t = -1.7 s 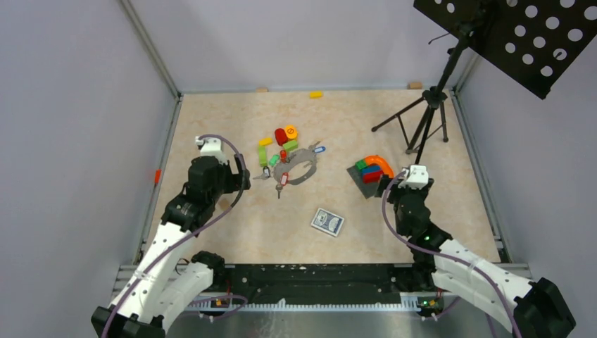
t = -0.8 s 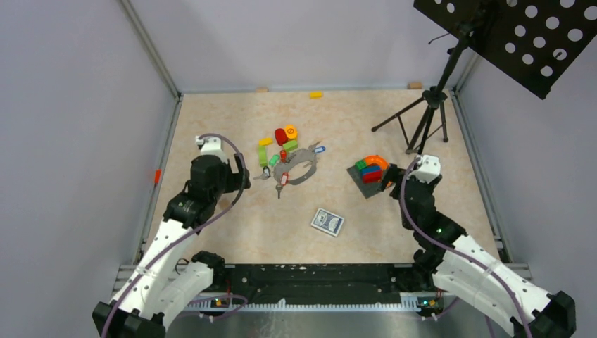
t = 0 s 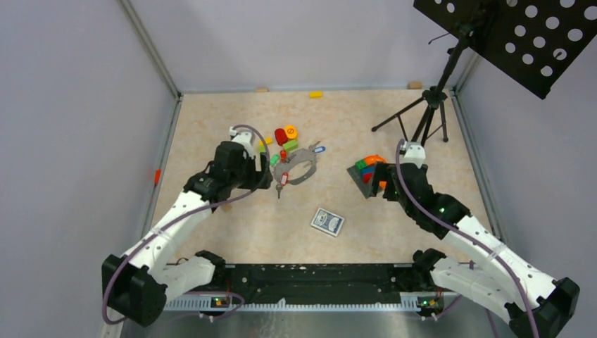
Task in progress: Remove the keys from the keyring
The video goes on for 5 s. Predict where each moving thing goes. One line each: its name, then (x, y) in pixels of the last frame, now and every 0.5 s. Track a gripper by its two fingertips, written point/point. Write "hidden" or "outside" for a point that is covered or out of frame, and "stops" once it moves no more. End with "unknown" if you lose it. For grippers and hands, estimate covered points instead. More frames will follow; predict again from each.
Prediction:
large metal keyring with tagged keys: (295, 166) (295, 166) (295, 166) (295, 166) (296, 165) (296, 164) (296, 168) (295, 182) (297, 199) (305, 211) (306, 210)
robot's left gripper: (248, 176)/(272, 177) (268, 168)/(288, 169) (276, 158)/(290, 159) (275, 156)/(288, 156) (281, 153)/(290, 153) (283, 150)/(283, 150) (285, 149)/(285, 149) (294, 158)/(294, 158) (301, 167)/(301, 167) (306, 173)/(306, 173) (311, 177)/(311, 177)
robot's right gripper: (371, 180)/(399, 182) (372, 183)/(400, 185) (373, 186)/(400, 188) (373, 186)/(400, 188) (373, 186)/(400, 188) (373, 186)/(400, 188) (372, 185)/(398, 187) (358, 187)/(380, 184) (351, 184)/(362, 176) (335, 188)/(342, 176) (320, 191)/(324, 177)

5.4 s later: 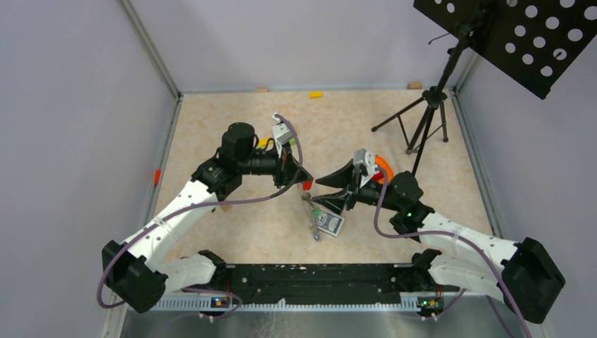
large metal keyring with tagged keys: (312, 214) (307, 212) (306, 208) (307, 210) (306, 209) (306, 211) (307, 211) (306, 207) (312, 217) (318, 230) (318, 232)
robot's right gripper: (313, 197)/(316, 182) (317, 193)/(322, 181) (322, 200)/(325, 191) (322, 201)/(323, 193) (313, 199)/(315, 193) (311, 200)/(312, 195) (309, 197)/(310, 194) (308, 194)/(308, 194) (313, 196)/(313, 196) (321, 196)/(321, 196) (330, 190)/(330, 190)

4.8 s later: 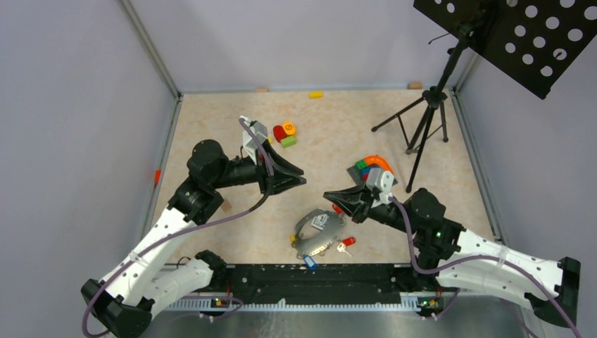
robot's left gripper: (304, 171)/(306, 179) (304, 185)/(308, 190) (317, 226)/(326, 234) (308, 218)/(321, 227) (298, 216)/(313, 224) (298, 218)/(313, 225) (298, 218)/(313, 225) (299, 220)/(313, 227) (299, 220)/(313, 227) (298, 219)/(313, 227) (298, 214)/(312, 221)
robot's right gripper: (324, 193)/(324, 193) (351, 192)/(351, 192) (366, 197)/(366, 197) (343, 222)/(345, 221) (340, 238)/(344, 235) (337, 238)/(341, 236) (337, 239)/(341, 237) (336, 238)/(339, 236) (337, 238)/(339, 237) (338, 234)/(338, 234) (343, 226)/(343, 226)

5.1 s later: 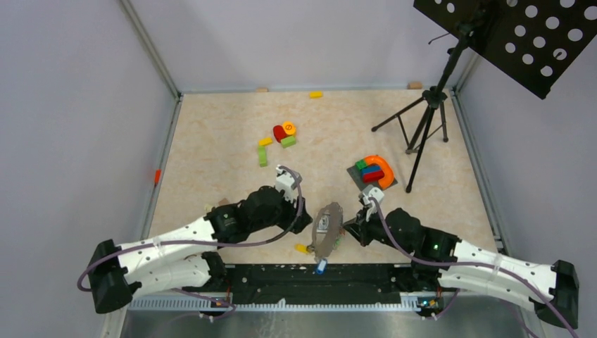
large metal keyring with tagged keys: (326, 232) (325, 229) (320, 227) (319, 228) (314, 239) (285, 235) stops
robot's left gripper: (298, 211)/(312, 219) (294, 197)/(308, 209) (295, 200)/(306, 213) (300, 216)/(302, 230) (309, 219)/(310, 228) (282, 192)/(294, 202) (268, 212)/(284, 212) (261, 215)/(278, 211) (261, 214)/(278, 211) (260, 211)/(274, 208) (256, 202)/(270, 201)
robot's right gripper: (343, 224)/(343, 224) (328, 214)/(328, 214) (321, 212)/(321, 212) (317, 211)/(317, 211) (313, 213)/(313, 213) (327, 212)/(328, 211) (330, 220)/(334, 217) (320, 202)/(320, 202) (328, 183)/(328, 183) (332, 173)/(332, 173) (343, 200)/(343, 200)

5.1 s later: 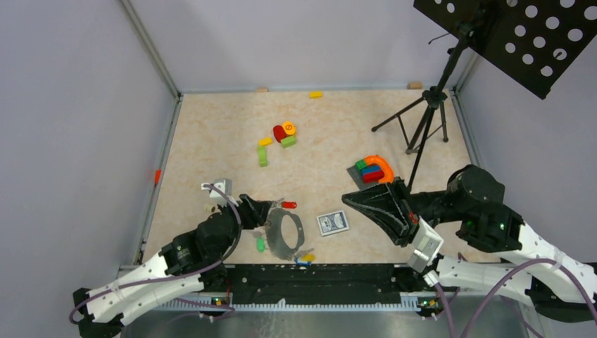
robot's left gripper: (256, 202)/(270, 201) (255, 200)/(270, 200) (254, 202)/(270, 200) (253, 216)/(269, 211) (254, 224)/(269, 218) (259, 212)/(270, 207) (256, 215)/(267, 209) (253, 233)/(262, 227) (259, 233)/(263, 230) (262, 229)/(262, 229) (259, 225)/(259, 225)
robot's right gripper: (341, 199)/(341, 199) (339, 192)/(339, 192) (338, 197)/(338, 197) (319, 206)/(319, 206) (320, 206)/(323, 204) (321, 212)/(323, 211) (324, 216)/(325, 216) (322, 220)/(323, 220) stops

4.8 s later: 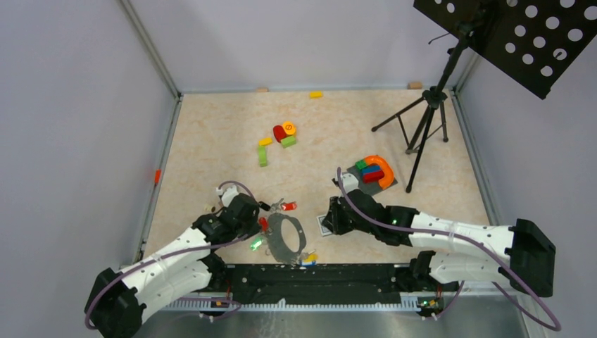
large metal keyring with tagged keys: (285, 237) (284, 233) (286, 226) (289, 225) (289, 225) (289, 225) (289, 225) (289, 222) (288, 215) (290, 213) (287, 210)
robot's left gripper: (259, 226)/(259, 226) (260, 222)/(260, 222) (270, 193)/(270, 193) (263, 194)/(272, 193) (250, 226)/(270, 216) (249, 224)/(267, 213) (263, 211)/(263, 211) (264, 210)/(264, 210) (271, 194)/(271, 194) (285, 190)/(285, 190) (301, 184)/(301, 184)
robot's right gripper: (323, 222)/(324, 222) (323, 222)/(324, 222) (324, 218)/(326, 218) (333, 209)/(334, 208) (333, 215)/(334, 215) (333, 215)/(334, 215) (333, 215)/(334, 215) (333, 215)/(335, 215) (333, 215)/(335, 215) (333, 210)/(334, 209) (327, 214)/(332, 204)

